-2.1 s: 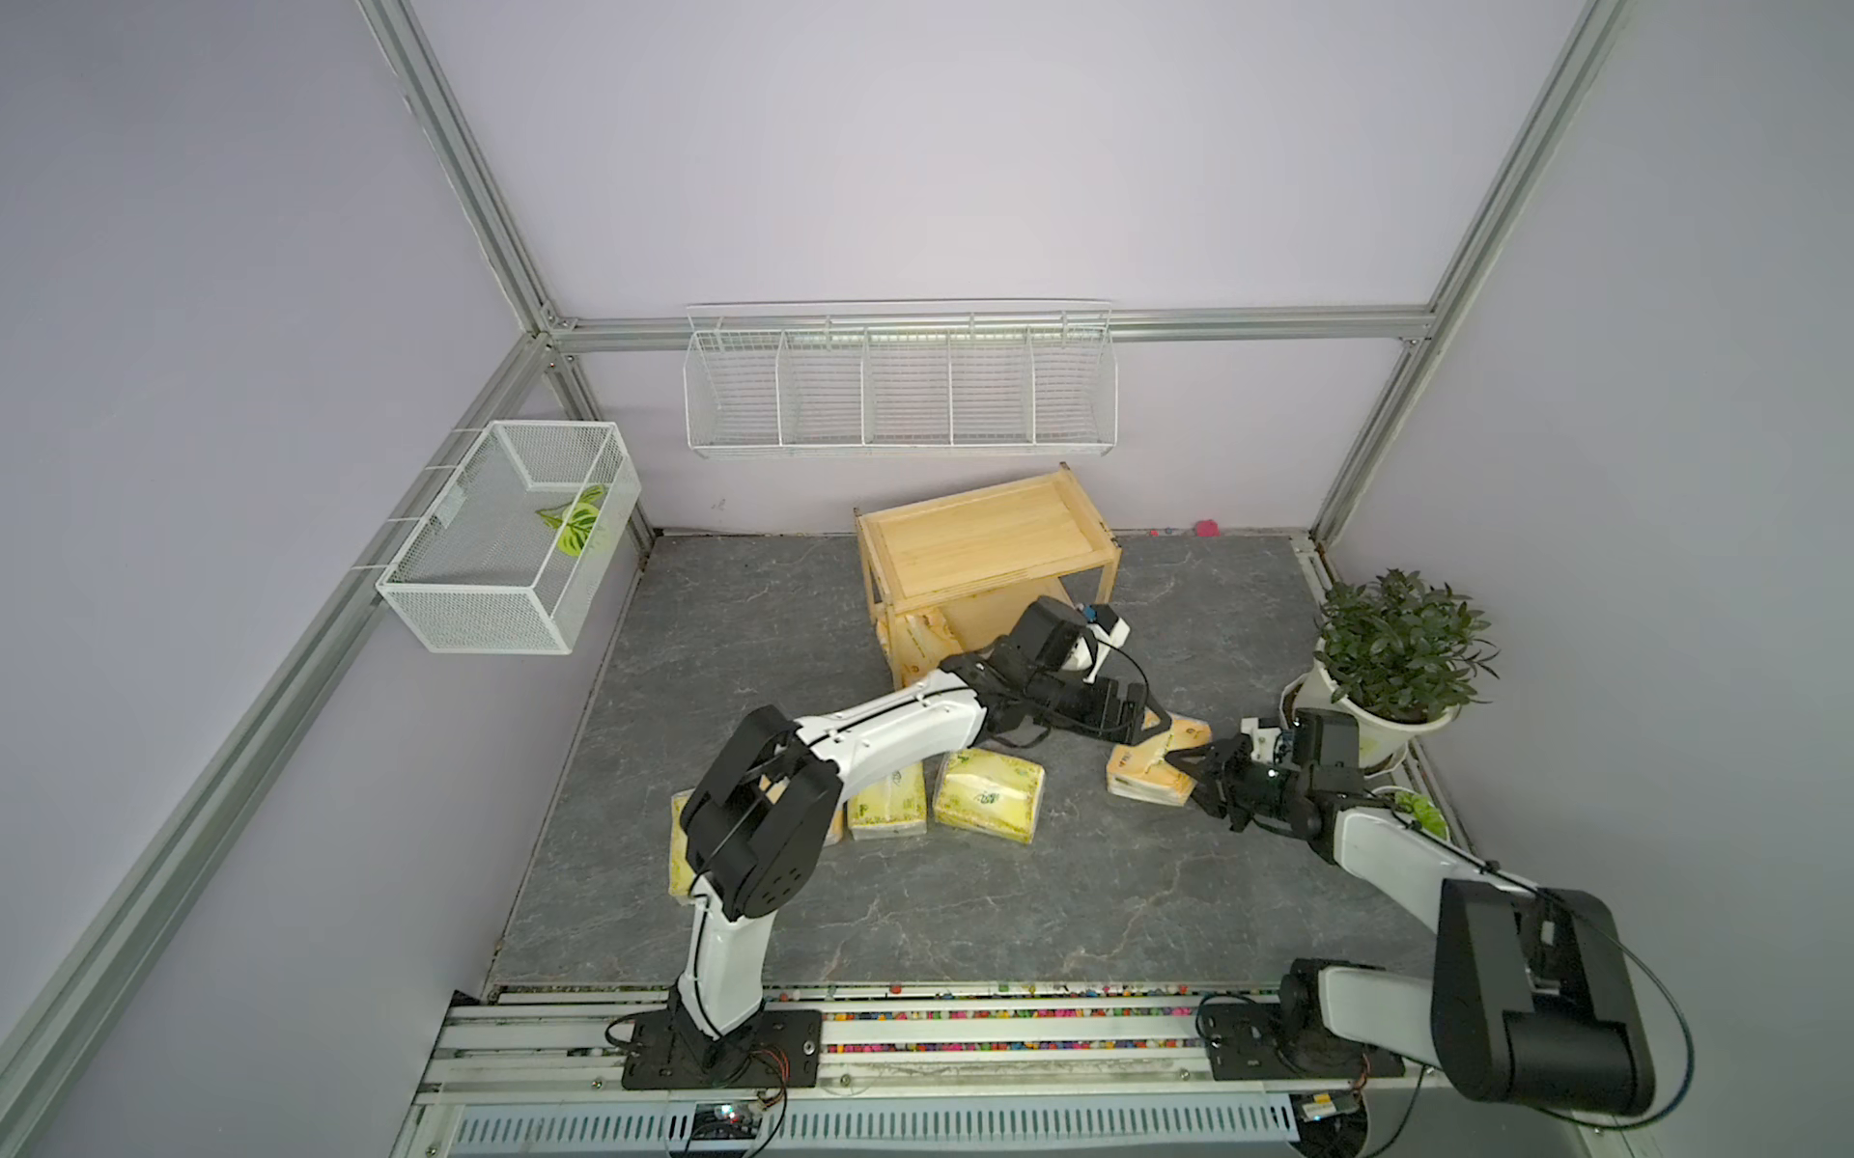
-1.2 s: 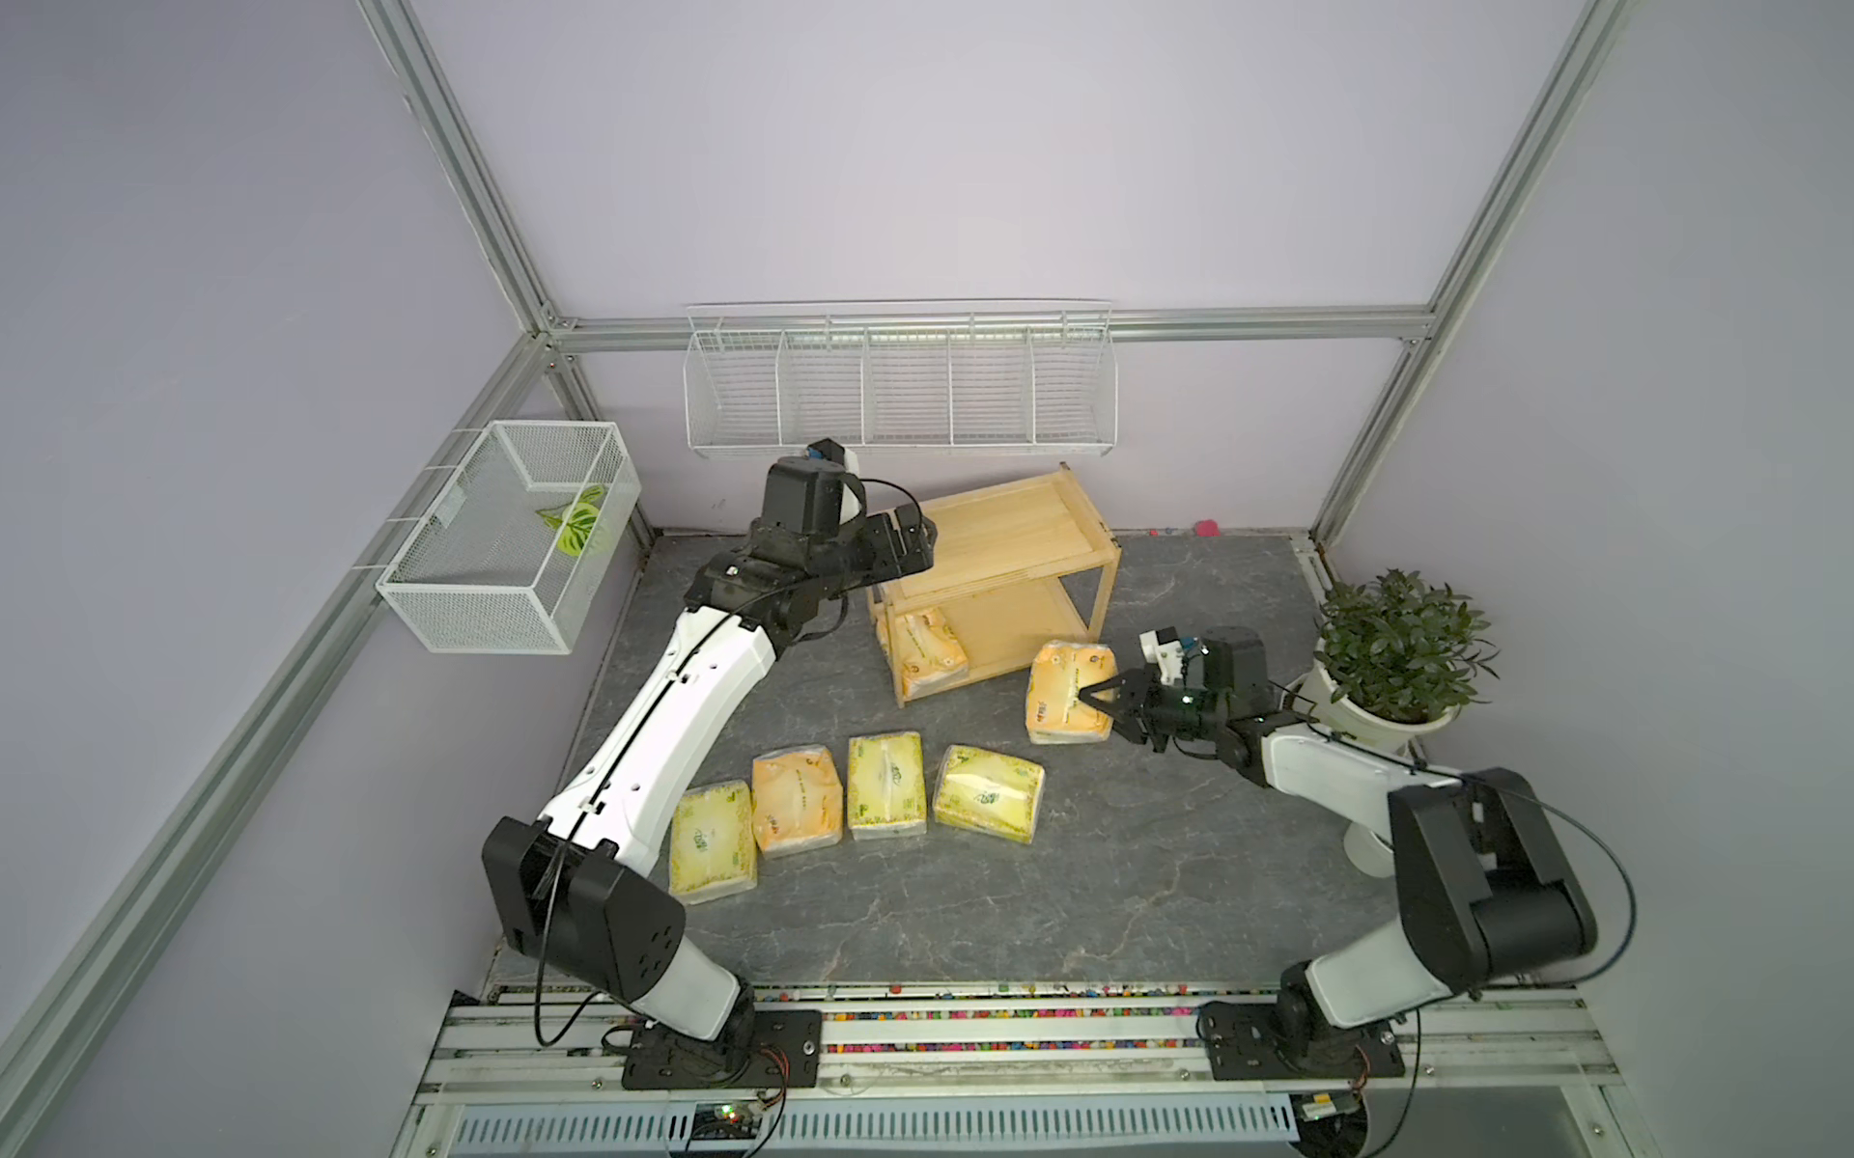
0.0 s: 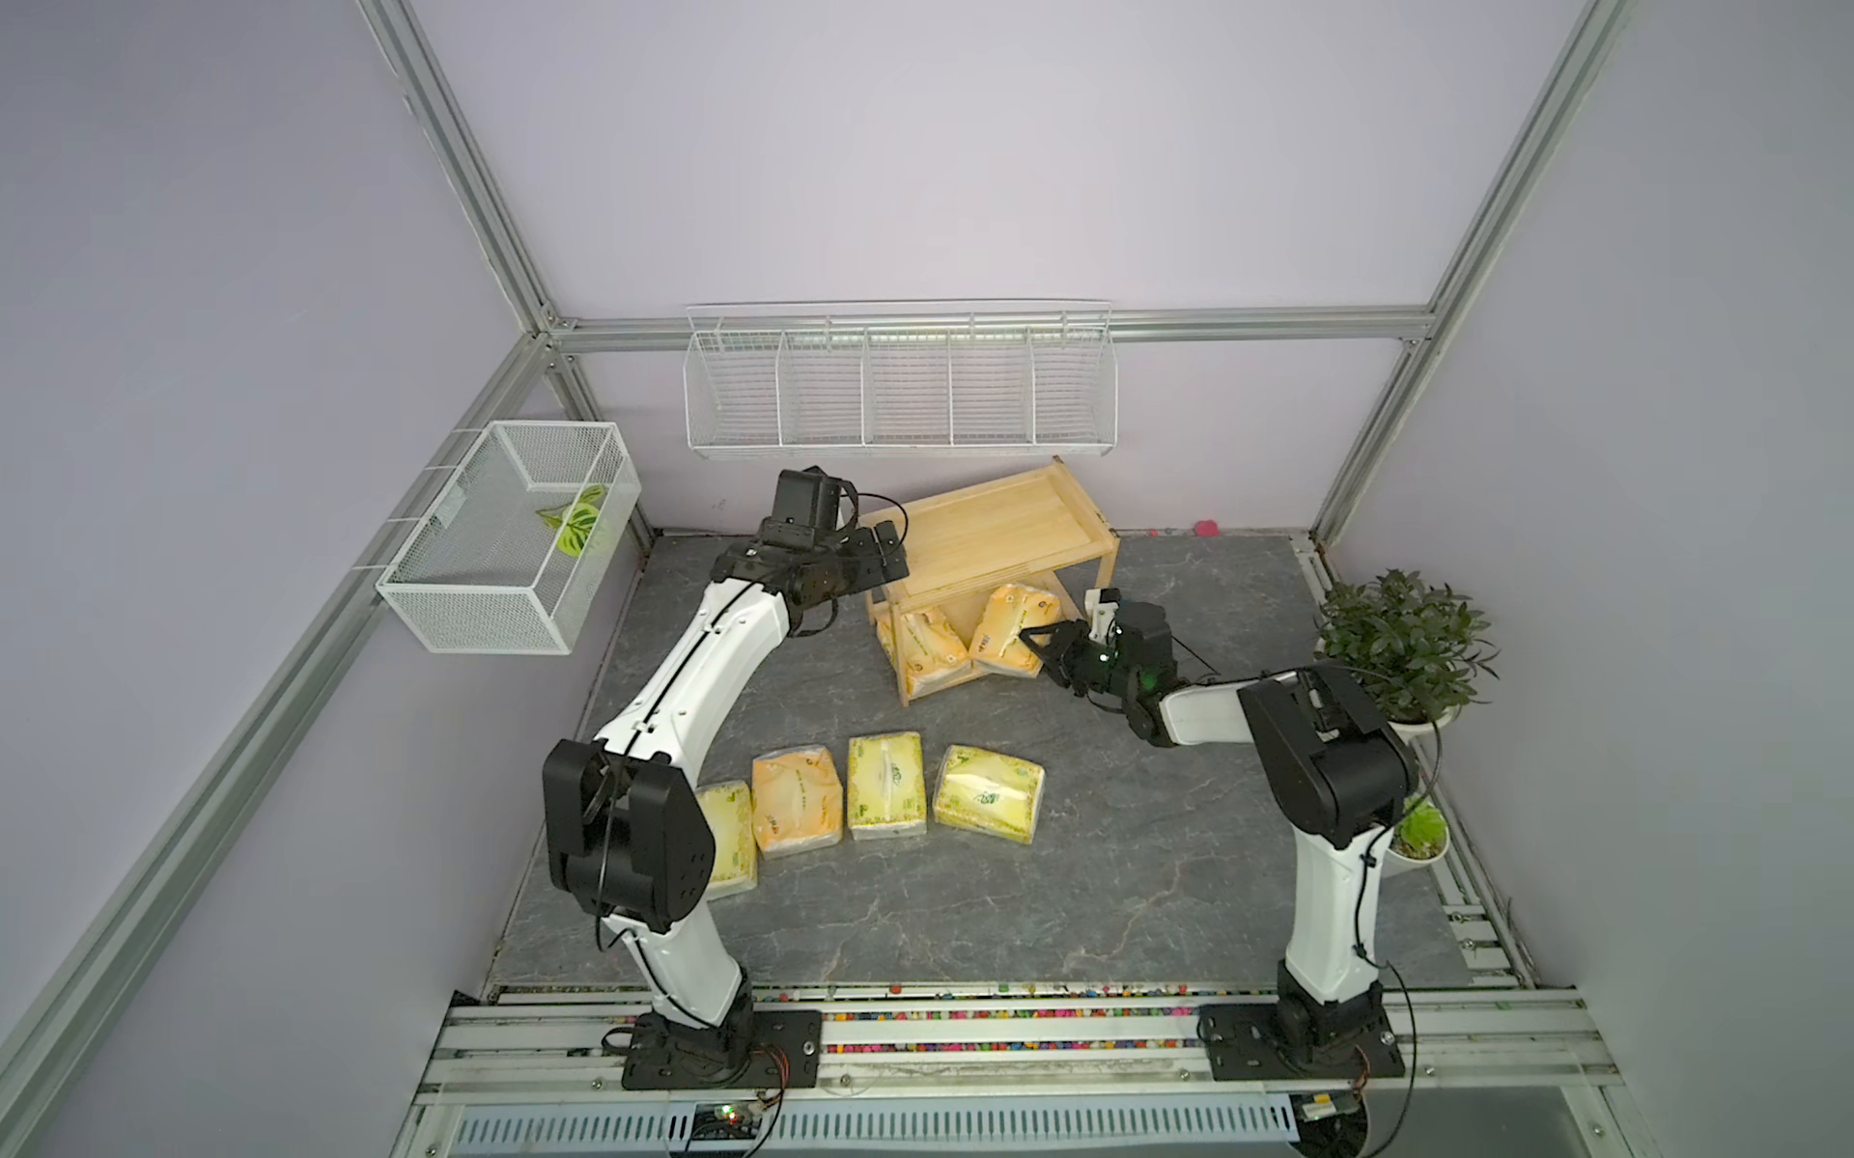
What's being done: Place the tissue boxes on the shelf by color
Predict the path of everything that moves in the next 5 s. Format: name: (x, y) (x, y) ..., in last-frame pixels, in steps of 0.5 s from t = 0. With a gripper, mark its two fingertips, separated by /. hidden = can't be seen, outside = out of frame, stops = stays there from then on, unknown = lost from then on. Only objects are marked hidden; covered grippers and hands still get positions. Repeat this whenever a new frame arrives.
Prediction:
right gripper: (1020, 631)/(1040, 660) (1013, 625)/(1034, 654) (1012, 628)/(1035, 657) (1016, 629)/(1038, 658) (1020, 622)/(1040, 651) (1013, 616)/(1034, 644) (1008, 620)/(1028, 646) (1133, 599)/(1150, 628) (1127, 538)/(1140, 585) (1111, 537)/(1107, 589) (1105, 574)/(1101, 625)

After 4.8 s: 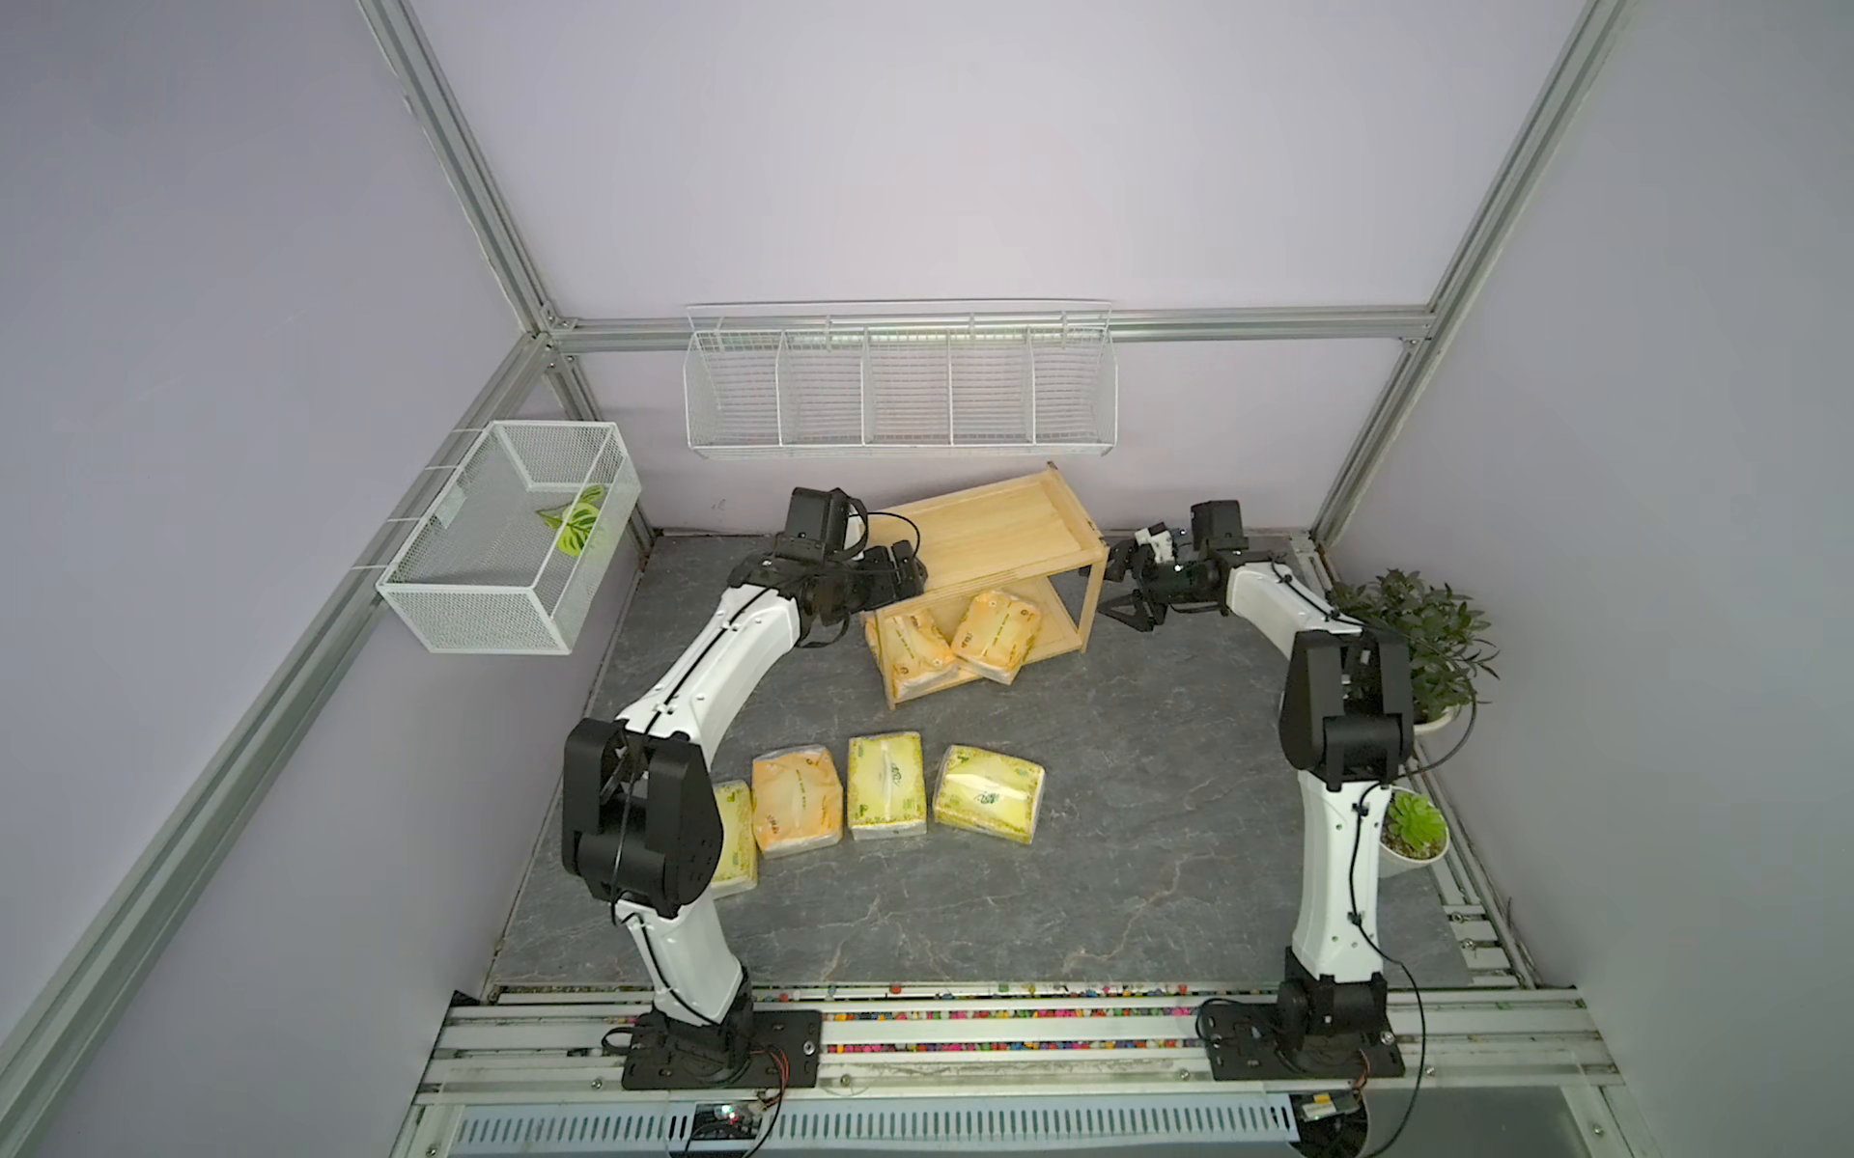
left gripper: (927, 588)/(924, 565) (932, 590)/(930, 567) (933, 591)/(930, 567) (917, 582)/(912, 556) (889, 554)/(883, 530) (878, 563)/(875, 540) (882, 573)/(879, 552) stops
right gripper: (1104, 556)/(1098, 608) (1106, 602)/(1106, 651) (1112, 640)/(1136, 668) (1051, 670)/(1069, 700) (1026, 665)/(1042, 699) (1014, 654)/(1031, 691) (1006, 656)/(1024, 691) (1005, 662)/(1020, 694) (1001, 644)/(1013, 679) (985, 635)/(997, 670) (976, 628)/(990, 662)

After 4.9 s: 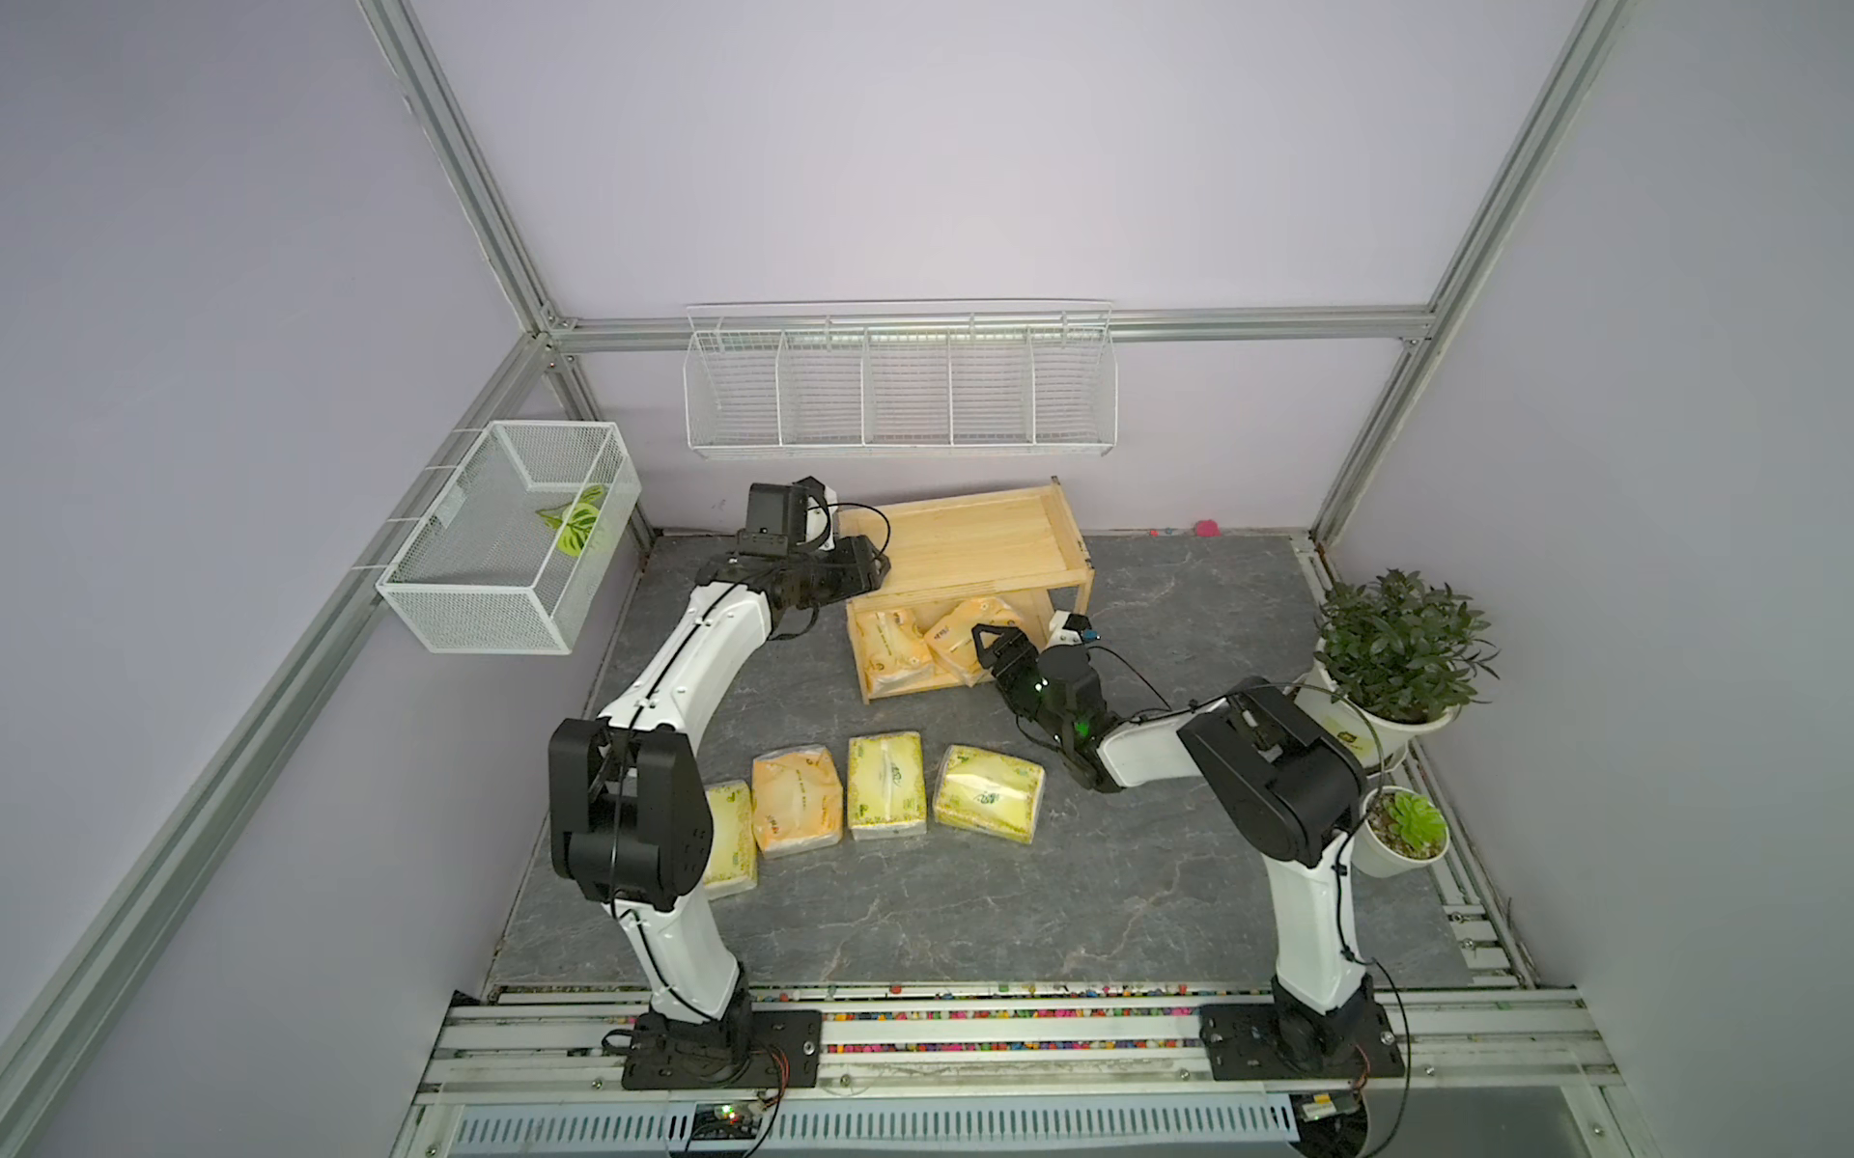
right gripper: (973, 628)/(988, 663) (985, 625)/(997, 660) (1007, 624)/(1022, 659) (1030, 623)/(1047, 657) (1069, 609)/(1086, 634) (1064, 589)/(1083, 612) (1082, 582)/(1104, 606) (1110, 578)/(1133, 603) (1104, 554)/(1113, 588) (1097, 556)/(1096, 603) (1110, 588)/(1105, 641)

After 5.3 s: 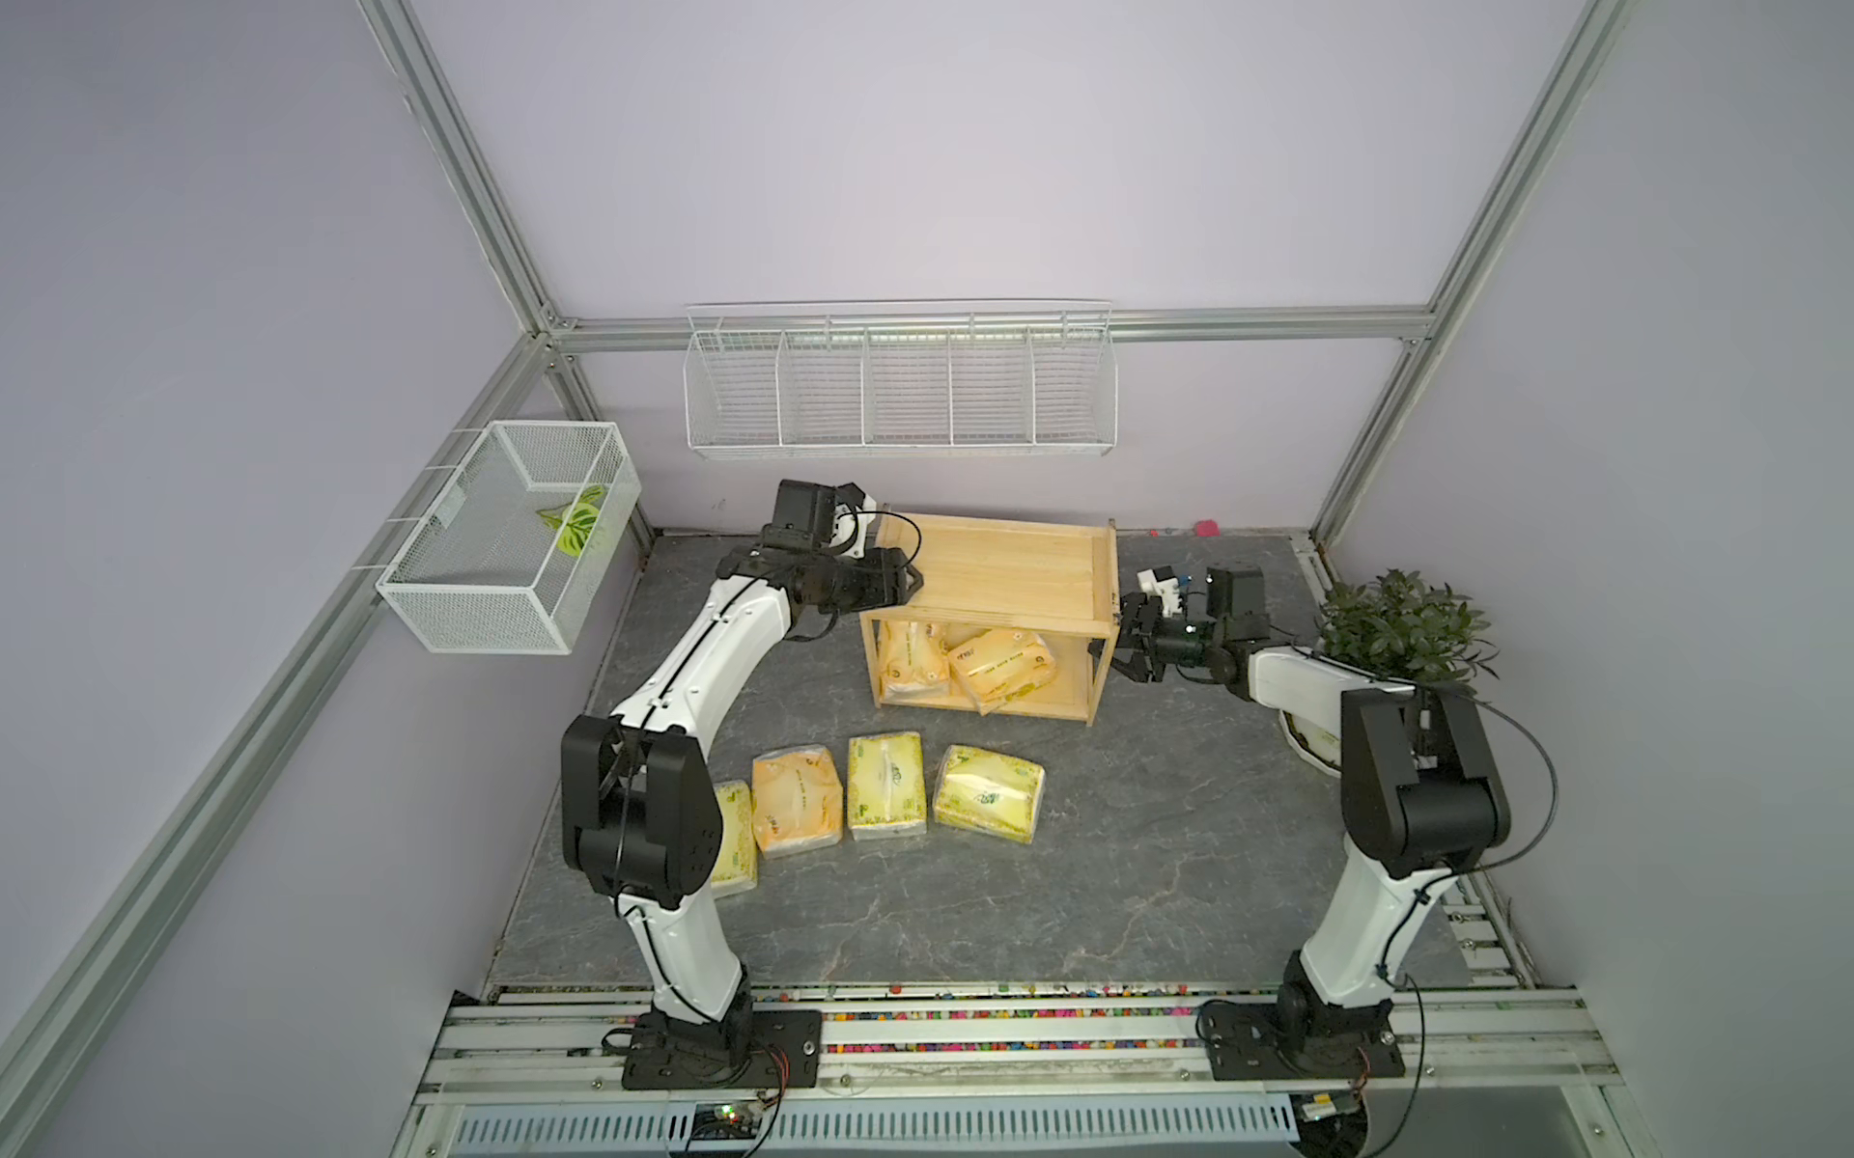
left gripper: (924, 591)/(921, 570) (924, 591)/(921, 570) (924, 591)/(921, 570) (925, 591)/(922, 570) (928, 592)/(925, 571) (915, 589)/(912, 562) (847, 576)/(839, 535) (811, 646)/(834, 620) (815, 649)/(843, 618) (839, 642)/(862, 614) (852, 633)/(872, 606)
right gripper: (1118, 608)/(1112, 663) (1087, 622)/(1088, 668) (1055, 637)/(1064, 673) (1037, 631)/(1047, 662) (1043, 622)/(1053, 651) (1089, 627)/(1101, 660) (1126, 615)/(1140, 652) (1139, 637)/(1164, 669) (1133, 643)/(1162, 673) (1130, 654)/(1159, 683) (1113, 665)/(1140, 696)

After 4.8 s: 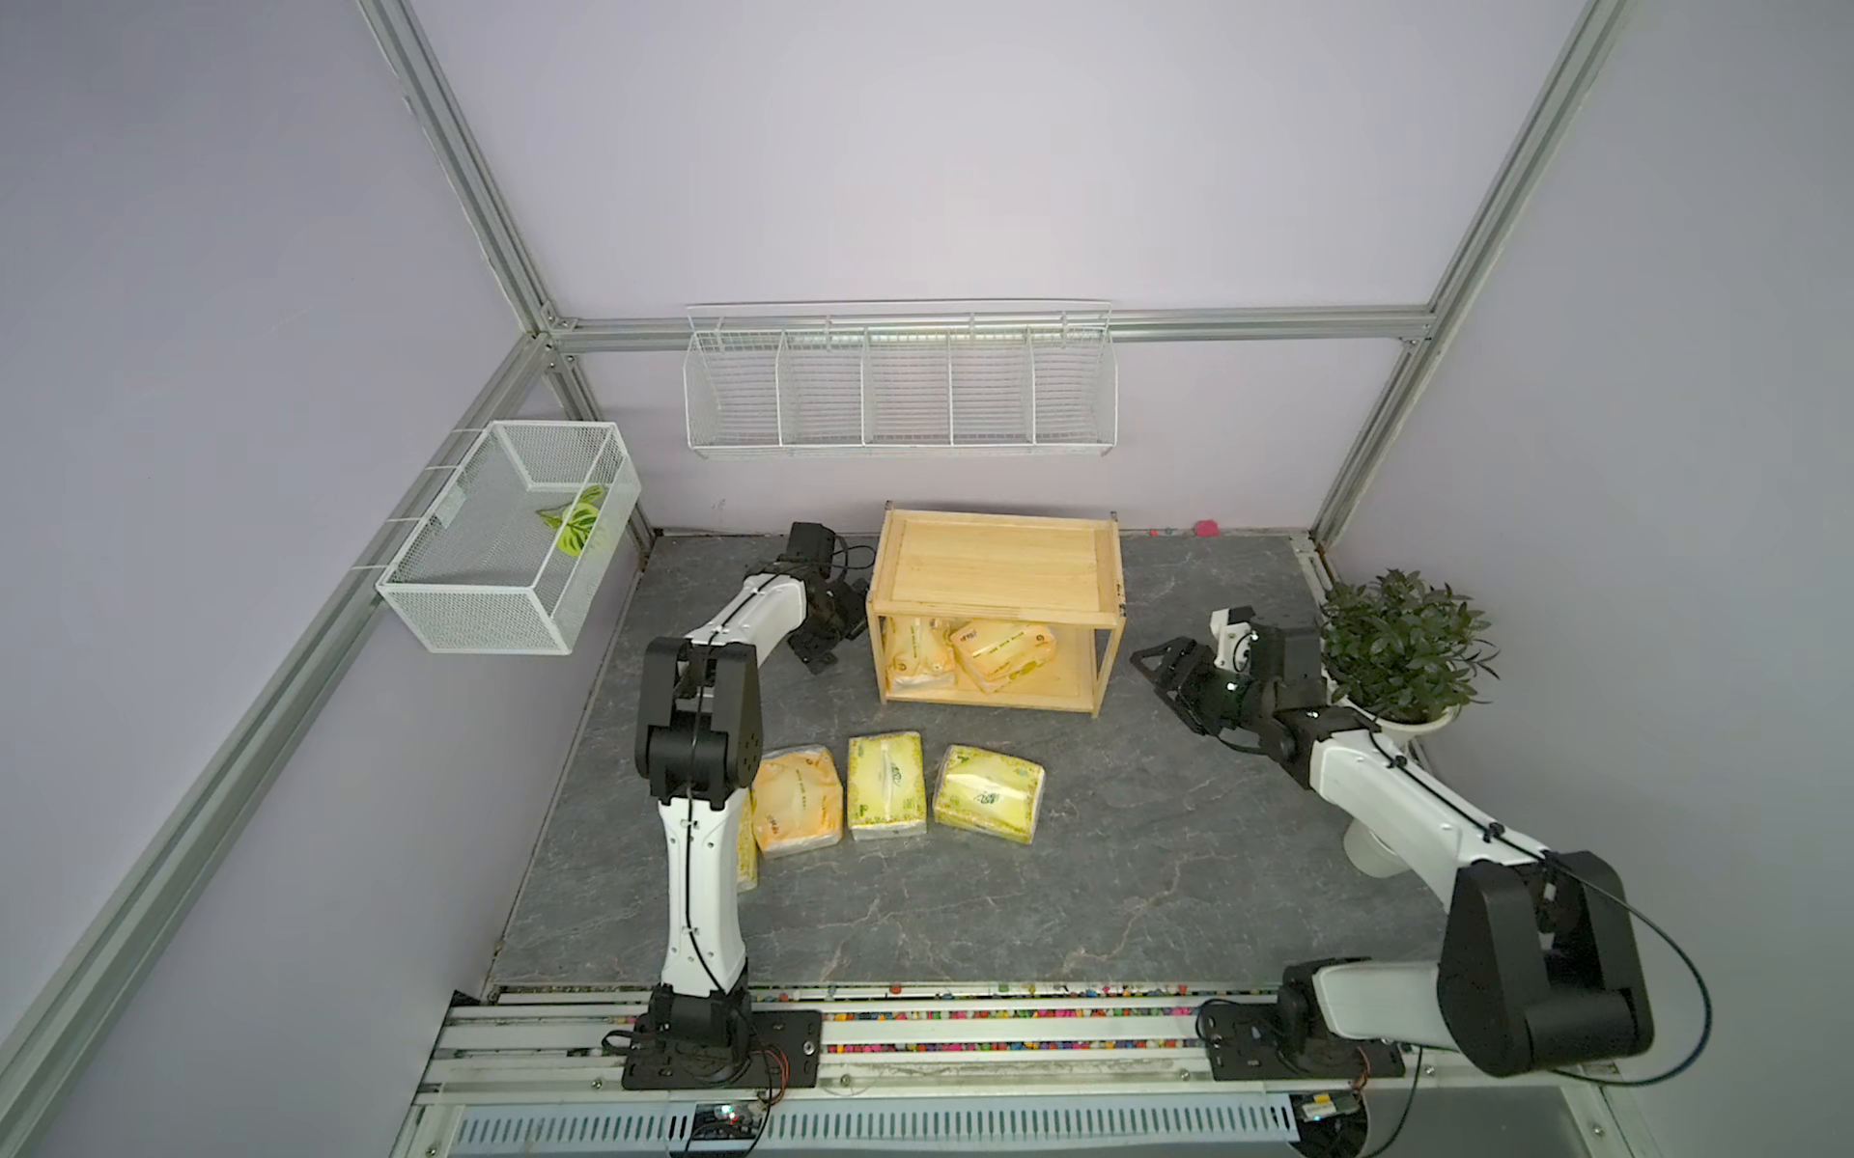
left gripper: (860, 637)/(878, 611) (840, 627)/(863, 598) (833, 581)/(833, 550) (858, 549)/(845, 520) (898, 542)/(892, 518) (908, 549)/(902, 523) (914, 550)/(906, 526) stops
right gripper: (1130, 657)/(1159, 686) (1088, 678)/(1111, 711) (1046, 683)/(1061, 717) (1025, 673)/(1036, 708) (1020, 661)/(1029, 696) (996, 658)/(1007, 692) (988, 666)/(1002, 699) (992, 673)/(1005, 705) (997, 677)/(1008, 706) (999, 672)/(1011, 703) (985, 660)/(999, 692)

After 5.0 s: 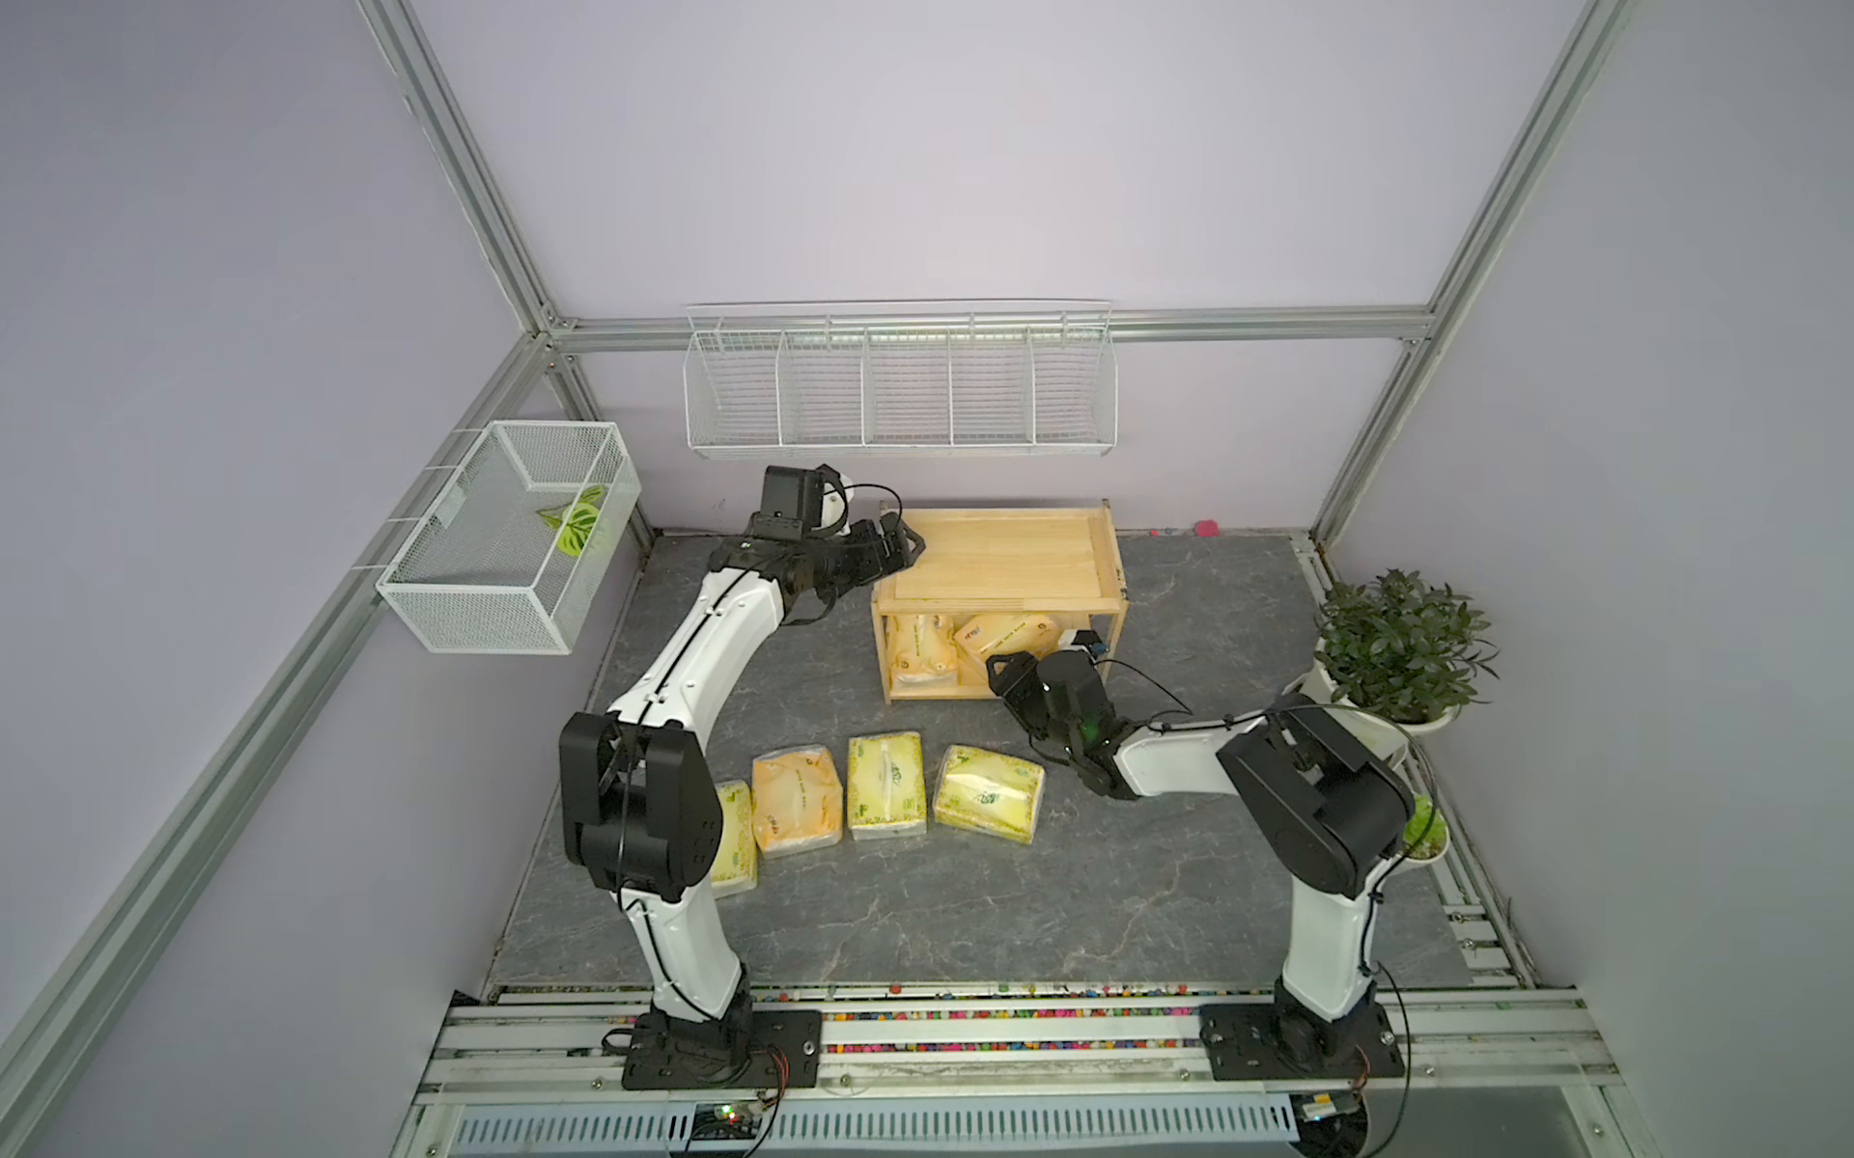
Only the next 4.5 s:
orange tissue pack: (1005, 640) (1005, 640) (1008, 640) (1020, 651) (1023, 657) (1023, 657) (1021, 657) (1020, 657) (1008, 672) (1005, 677)
right gripper: (985, 660)/(999, 692) (997, 666)/(1008, 698) (999, 672)/(1011, 701) (1020, 686)/(1031, 715) (1011, 657)/(1028, 692) (1176, 660)/(1188, 695) (1153, 631)/(1156, 676) (1130, 602)/(1124, 657) (1076, 644)/(1082, 680) (1056, 650)/(1065, 679)

